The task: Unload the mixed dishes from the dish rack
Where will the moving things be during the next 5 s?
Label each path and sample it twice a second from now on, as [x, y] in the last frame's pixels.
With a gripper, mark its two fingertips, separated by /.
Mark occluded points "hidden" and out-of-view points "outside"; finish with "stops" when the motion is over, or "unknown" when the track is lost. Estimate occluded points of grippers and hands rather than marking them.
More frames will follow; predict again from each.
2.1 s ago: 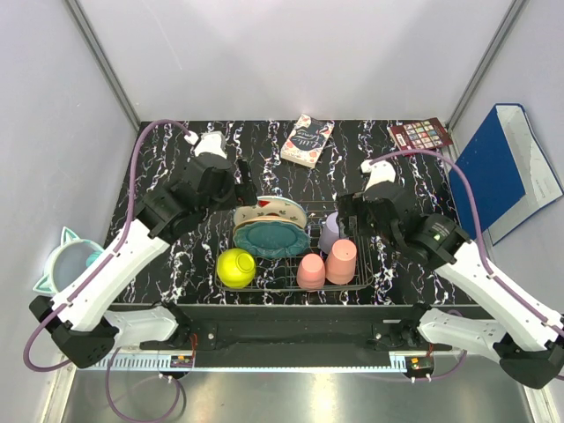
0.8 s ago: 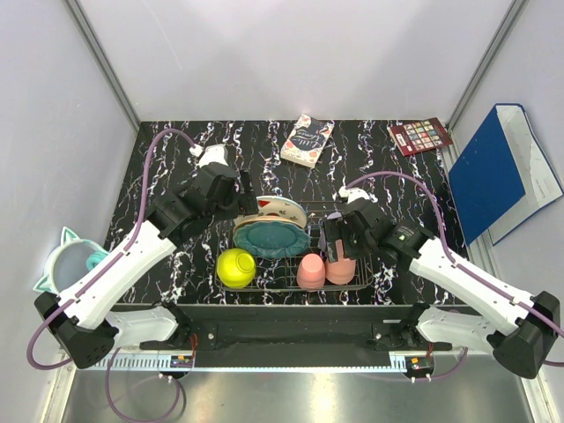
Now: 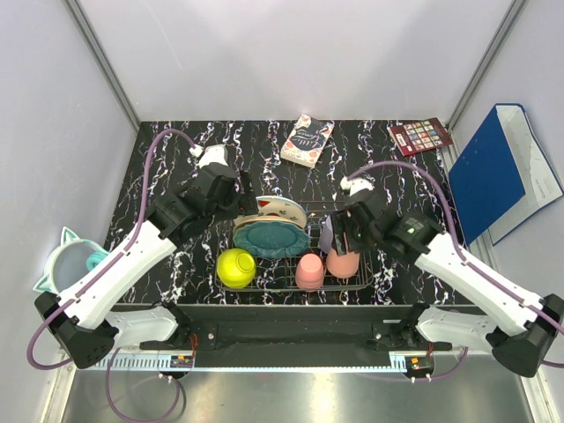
tall salmon-pink cup: [344, 256] [342, 181] [304, 155] [280, 142] [271, 142] [201, 104] [177, 139] [166, 157] [172, 160] stops
left gripper: [245, 173]/[255, 211] [241, 157]/[251, 192] [251, 145]/[239, 158] [273, 147]/[262, 154] [267, 144]/[256, 151] [214, 97]/[204, 111] [192, 130]/[180, 133] [176, 147]/[166, 151] [181, 151]/[170, 154] [190, 91]/[203, 119] [235, 136]/[251, 173]
right gripper: [341, 254]/[336, 226] [341, 176]/[356, 158] [316, 143]/[331, 136] [300, 128]/[314, 125] [301, 132]/[314, 128] [323, 136]/[339, 130] [362, 176]/[374, 151] [366, 193]/[375, 165] [365, 200]/[375, 171] [362, 208]/[372, 179] [345, 220]/[347, 191]

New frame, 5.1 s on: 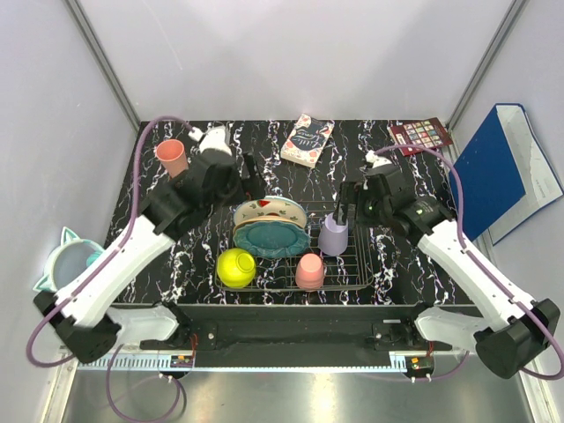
lavender cup: [334, 234] [334, 234] [333, 227] [326, 212] [304, 184] [294, 168] [291, 176] [287, 184] [231, 163] [165, 174] [142, 182]
left gripper: [248, 157]/[263, 194] [231, 165]/[254, 198] [231, 173]/[255, 205] [236, 175]/[254, 204] [263, 176]/[250, 192] [283, 181]/[269, 190] [284, 185]/[271, 192] [282, 189]/[270, 195] [237, 163]/[226, 174] [180, 168]/[167, 176] [153, 171]/[142, 179]
right gripper: [340, 224]/[339, 194] [329, 229]/[326, 199] [327, 222]/[328, 194] [326, 206]/[334, 183] [316, 178]/[330, 172] [314, 165]/[328, 161] [310, 169]/[324, 164] [306, 174]/[320, 170] [321, 179]/[337, 174] [339, 191]/[355, 201] [351, 199]/[366, 217]

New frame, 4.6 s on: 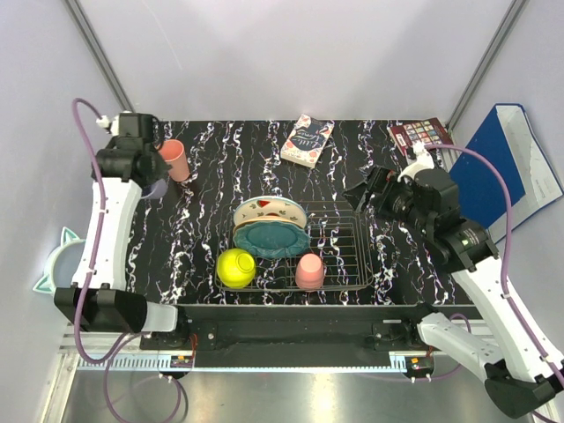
short coral-pink cup: [310, 272] [310, 272] [310, 272] [310, 272] [310, 272] [310, 272] [310, 272] [311, 270] [314, 252] [306, 192] [296, 175]
left gripper: [167, 172]/[153, 178] [148, 171]/[139, 179] [150, 171]/[140, 179] [153, 167]/[139, 178] [158, 144]/[142, 174] [179, 152]/[203, 182] [183, 167]/[213, 197] [186, 172]/[216, 202] [189, 170]/[219, 199] [234, 163]/[238, 181] [271, 161]/[258, 171]
right gripper: [343, 194]/[360, 209] [353, 201]/[367, 219] [354, 204]/[367, 222] [354, 208]/[366, 226] [349, 222]/[358, 229] [332, 267]/[326, 234] [314, 276]/[305, 246] [307, 273]/[300, 244] [313, 254]/[314, 226] [308, 190]/[324, 180] [302, 169]/[316, 164]

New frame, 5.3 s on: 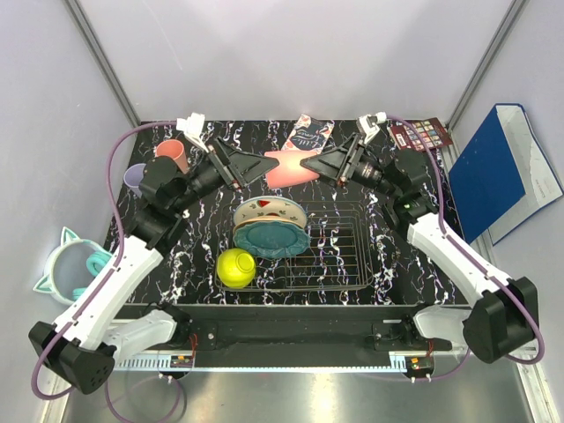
short coral-pink cup: [292, 168] [286, 164] [211, 110] [164, 144] [160, 144] [168, 149] [170, 153] stops
left gripper: [279, 161]/[266, 169] [283, 166]/[271, 173] [221, 104]/[210, 116] [175, 133]/[163, 139] [169, 132]/[158, 139] [178, 123]/[175, 135] [186, 89]/[208, 118] [207, 131]/[239, 166] [218, 181]/[245, 212] [217, 188]/[240, 217] [236, 213]/[243, 240]
right gripper: [300, 162]/[314, 158] [300, 158]/[314, 154] [318, 164]/[334, 159] [341, 197]/[356, 209] [345, 215]/[358, 225] [345, 219]/[357, 229] [348, 221]/[359, 233] [346, 230]/[361, 242] [331, 230]/[346, 249] [311, 223]/[324, 250] [314, 221]/[331, 244]

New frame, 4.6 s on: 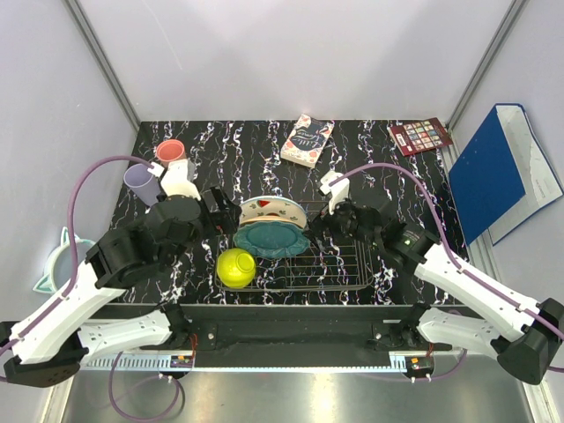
left gripper: [216, 188]/[240, 217] [243, 220]/[244, 247] [257, 233]/[245, 257] [253, 213]/[240, 232] [248, 194]/[234, 208] [247, 228]/[228, 243] [246, 258]/[223, 274] [248, 247]/[228, 262] [242, 235]/[236, 252] [236, 226]/[244, 244] [245, 234]/[249, 252]
right gripper: [304, 231]/[321, 250] [317, 218]/[334, 242] [326, 213]/[343, 239] [329, 221]/[346, 245] [333, 229]/[349, 252] [327, 233]/[343, 254] [321, 236]/[339, 257] [323, 239]/[340, 258] [322, 242]/[340, 261] [320, 246]/[339, 263] [314, 243]/[332, 262]

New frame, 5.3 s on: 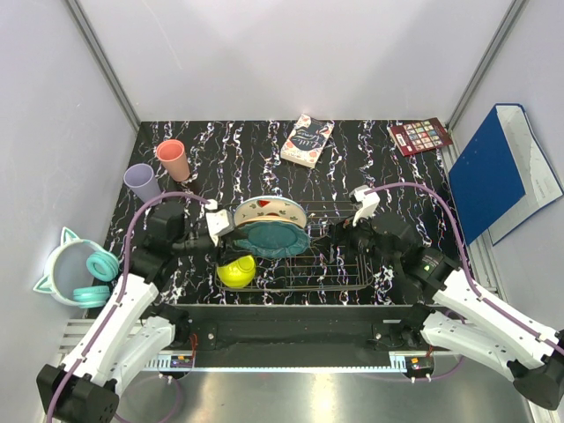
left gripper: [248, 235]/[251, 253] [246, 228]/[249, 244] [236, 205]/[247, 222] [230, 201]/[242, 214] [229, 204]/[241, 219] [229, 204]/[241, 220] [229, 204]/[241, 220] stops
right gripper: [312, 242]/[330, 262] [312, 241]/[330, 262] [301, 232]/[314, 251] [291, 228]/[307, 243] [287, 227]/[304, 242] [283, 227]/[300, 241] [286, 234]/[303, 249] [286, 234]/[303, 248] [286, 234]/[303, 247] [288, 234]/[304, 246] [291, 232]/[306, 243]

